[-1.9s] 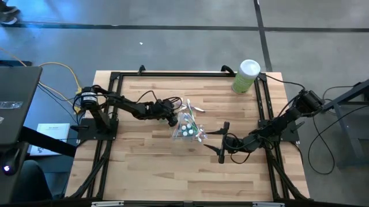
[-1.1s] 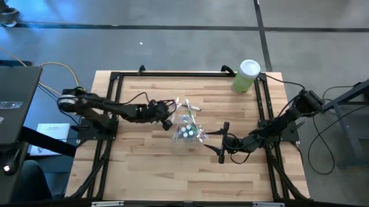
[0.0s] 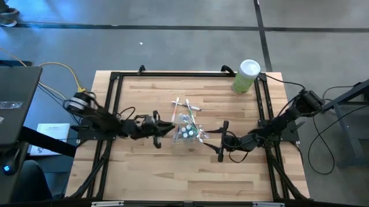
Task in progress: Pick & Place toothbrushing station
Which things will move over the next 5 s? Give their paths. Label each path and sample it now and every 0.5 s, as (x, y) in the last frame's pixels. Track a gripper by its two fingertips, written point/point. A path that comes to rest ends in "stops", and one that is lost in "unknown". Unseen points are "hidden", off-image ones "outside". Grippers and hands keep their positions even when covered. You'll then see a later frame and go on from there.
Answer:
robot's left gripper: (175, 125)/(175, 126) (181, 125)/(181, 126) (185, 126)/(185, 127) (184, 133)/(184, 135) (181, 135)/(181, 136) (180, 134)/(180, 136) (180, 134)/(180, 135) (175, 133)/(175, 134) (170, 129)/(171, 130) (170, 129)/(172, 132) (168, 131)/(171, 138)
robot's right gripper: (203, 143)/(205, 133) (203, 148)/(203, 138) (204, 152)/(204, 141) (204, 153)/(204, 142) (204, 152)/(203, 142) (204, 152)/(203, 142) (204, 153)/(203, 142) (204, 153)/(203, 142) (204, 153)/(203, 142) (204, 152)/(203, 142) (203, 149)/(204, 139)

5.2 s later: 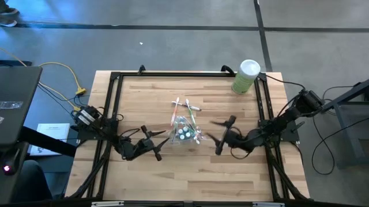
orange toothbrush: (175, 112) (175, 112) (175, 112) (175, 112) (175, 112) (175, 112) (176, 109) (183, 94) (198, 83) (202, 89) (202, 89)
green toothbrush: (191, 114) (191, 114) (191, 114) (191, 114) (191, 114) (191, 114) (192, 112) (192, 106) (193, 107) (197, 114) (197, 114)
purple toothbrush: (187, 106) (187, 106) (187, 106) (187, 106) (187, 106) (186, 106) (186, 104) (188, 99) (191, 100) (197, 106) (197, 106)
robot's left gripper: (166, 131)/(169, 138) (157, 123)/(161, 130) (153, 123)/(158, 128) (155, 127)/(159, 134) (154, 133)/(157, 140) stops
robot's right gripper: (205, 134)/(209, 124) (197, 116)/(201, 107) (206, 103)/(210, 96) (202, 103)/(206, 96) (200, 104)/(204, 98) (196, 108)/(200, 101) (198, 107)/(201, 101) (200, 104)/(200, 103) (200, 109)/(200, 109) (209, 109)/(209, 109) (207, 112)/(207, 112)

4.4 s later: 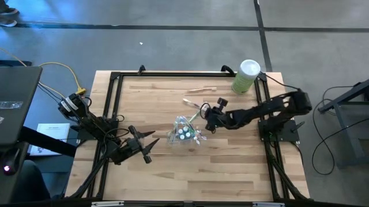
purple toothbrush: (197, 106) (197, 106) (197, 106) (197, 106) (197, 106) (200, 103) (204, 102) (208, 105) stops
robot's right gripper: (208, 109)/(208, 109) (207, 113)/(207, 113) (205, 112)/(207, 109) (207, 115)/(211, 107) (205, 112)/(208, 106) (209, 108)/(209, 107) (215, 108)/(215, 108) (220, 114)/(220, 114) (217, 112)/(217, 112) (207, 107)/(210, 102) (207, 111)/(207, 104)

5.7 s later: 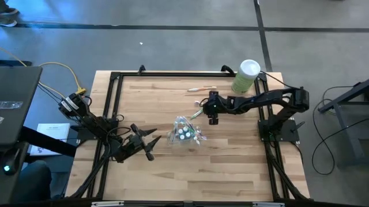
green toothbrush: (202, 111) (202, 111) (203, 110) (207, 110) (212, 111) (205, 125) (191, 147) (175, 164) (171, 163) (170, 162) (170, 160)
purple toothbrush: (209, 106) (209, 106) (211, 111) (214, 113) (216, 112) stops
robot's left gripper: (157, 129)/(161, 136) (157, 129)/(161, 136) (157, 129)/(161, 136) (157, 129)/(161, 136) (157, 132)/(160, 139) (157, 133)/(160, 140) (161, 143)/(162, 150) (164, 144)/(163, 151) (175, 147)/(172, 151) (177, 151)/(175, 154) (180, 149)/(179, 153)
robot's right gripper: (204, 111)/(204, 105) (203, 112)/(203, 105) (205, 111)/(205, 108) (209, 107)/(209, 107) (214, 104)/(214, 104) (211, 120)/(211, 120) (192, 145)/(192, 145) (175, 162)/(175, 163) (171, 162)/(170, 162) stops

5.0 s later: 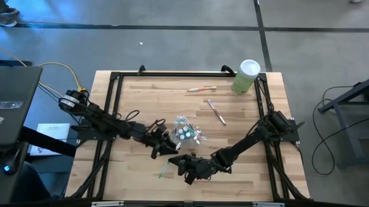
green toothbrush: (170, 160) (170, 159) (172, 151) (167, 140) (171, 135) (172, 130) (173, 133) (174, 136) stops
robot's left gripper: (180, 149)/(179, 153) (180, 150)/(180, 150) (179, 149)/(179, 149) (172, 139)/(172, 139) (175, 138)/(175, 138) (174, 126)/(174, 126) (174, 130)/(174, 130) (174, 135)/(174, 137) (168, 133)/(169, 138) (160, 134)/(162, 139) (160, 136)/(162, 141)
robot's right gripper: (170, 160)/(169, 160) (170, 158)/(170, 158) (176, 151)/(174, 149) (183, 149)/(182, 147) (195, 141)/(198, 137) (206, 141)/(209, 137) (205, 139)/(209, 134) (205, 138)/(209, 133) (210, 132)/(214, 127) (225, 108)/(228, 103) (219, 105)/(222, 101)

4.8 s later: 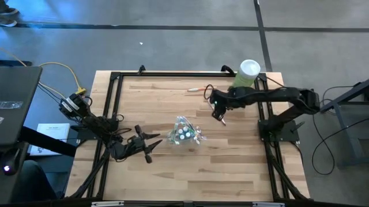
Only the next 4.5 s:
purple toothbrush: (217, 112) (217, 112) (217, 112) (217, 112) (217, 112) (217, 112) (218, 110) (221, 107) hidden (222, 120)
robot's left gripper: (160, 135)/(162, 140) (163, 139)/(164, 145) (166, 139)/(167, 144) stops
robot's right gripper: (218, 107)/(221, 102) (214, 105)/(217, 101) (215, 101)/(218, 97) (210, 104)/(213, 100) (209, 101)/(212, 98) (209, 104)/(212, 100) (210, 103)/(211, 102) (211, 102)/(212, 101) (210, 101)/(210, 101) (205, 112)/(205, 112)

